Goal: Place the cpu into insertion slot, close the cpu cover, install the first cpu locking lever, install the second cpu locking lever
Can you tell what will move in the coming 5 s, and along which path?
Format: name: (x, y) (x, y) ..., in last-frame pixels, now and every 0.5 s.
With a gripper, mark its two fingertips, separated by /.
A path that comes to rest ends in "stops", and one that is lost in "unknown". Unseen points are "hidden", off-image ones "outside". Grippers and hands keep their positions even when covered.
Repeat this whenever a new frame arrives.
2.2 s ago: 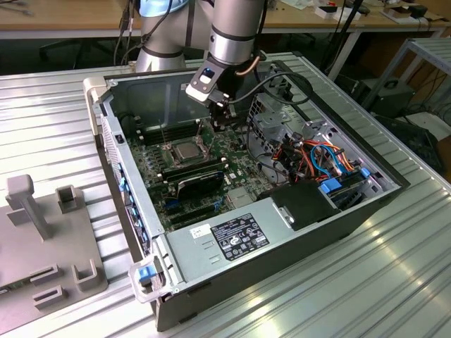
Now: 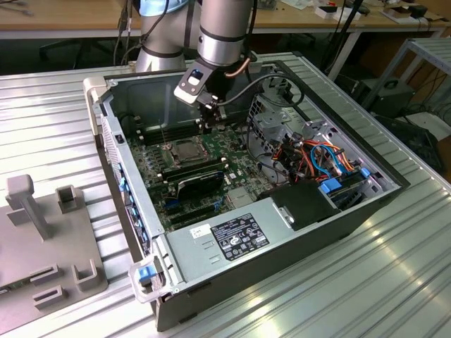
metal cpu locking lever: (205, 142) (203, 142) (202, 143) (199, 145) (197, 147) (194, 150) (193, 152) (193, 153) (192, 155) (192, 157) (192, 160)
gripper: (206, 131)/(206, 131) (206, 131)/(206, 131) (201, 134)/(201, 133) (194, 137)/(193, 137) (188, 140)/(187, 140) (182, 143)/(182, 143) (181, 143)/(181, 143) (181, 143)/(181, 143) (181, 143)/(181, 143) (179, 146)/(178, 146) (177, 150)/(177, 150)

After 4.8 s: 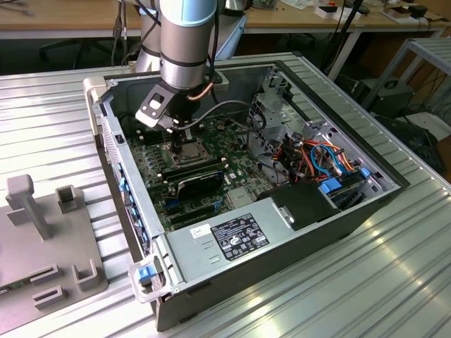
gripper: (177, 149)/(177, 149) (177, 148)/(177, 148) (177, 150)/(177, 150) (177, 147)/(177, 147) (184, 145)/(184, 145) stops

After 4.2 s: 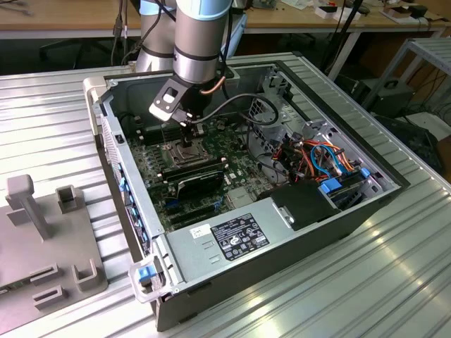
gripper: (187, 144)/(187, 144) (187, 144)/(187, 144) (187, 144)/(187, 144) (187, 143)/(187, 143) (187, 141)/(187, 140) (188, 136)/(188, 136) (188, 132)/(188, 132) (188, 132)/(188, 132) (189, 132)/(188, 132) (186, 133)/(186, 132) (184, 133)/(183, 133)

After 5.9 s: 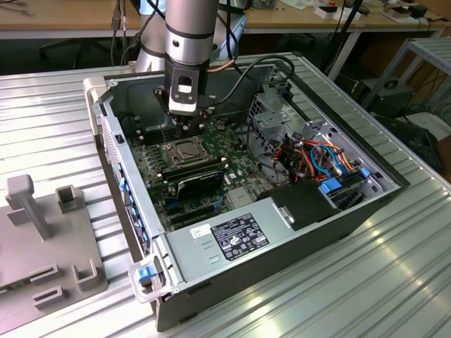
gripper: (182, 134)/(182, 134) (182, 132)/(182, 132) (181, 131)/(181, 131) (180, 132)/(180, 132) (170, 134)/(170, 134) (162, 136)/(162, 136) stops

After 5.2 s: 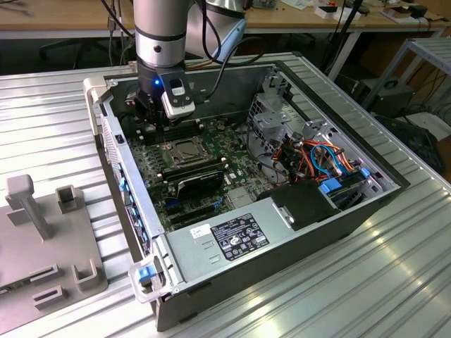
metal cpu locking lever: (163, 134) (163, 134) (163, 134) (163, 134) (163, 134) (163, 134) (166, 134) (172, 135) (176, 135) stops
gripper: (161, 136)/(161, 136) (161, 136)/(160, 136) (159, 136)/(159, 136) (159, 136)/(158, 136) (160, 134)/(160, 134) (161, 133)/(161, 133) (160, 133)/(160, 133) (160, 133)/(159, 133) (162, 132)/(162, 132) (167, 131)/(167, 131) (171, 131)/(171, 131)

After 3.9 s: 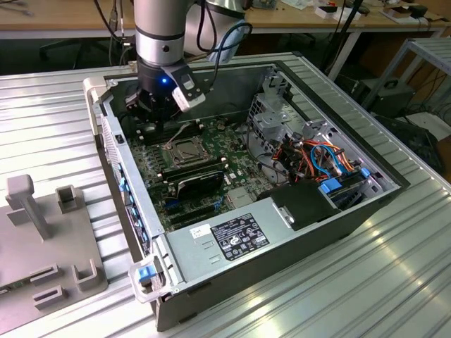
gripper: (161, 132)/(161, 132) (167, 131)/(167, 131) (169, 131)/(169, 131) (176, 130)/(176, 130) (183, 130)/(182, 130) (184, 131)/(184, 131) (184, 134)/(184, 134) (184, 134)/(184, 134) (184, 132)/(183, 133) stops

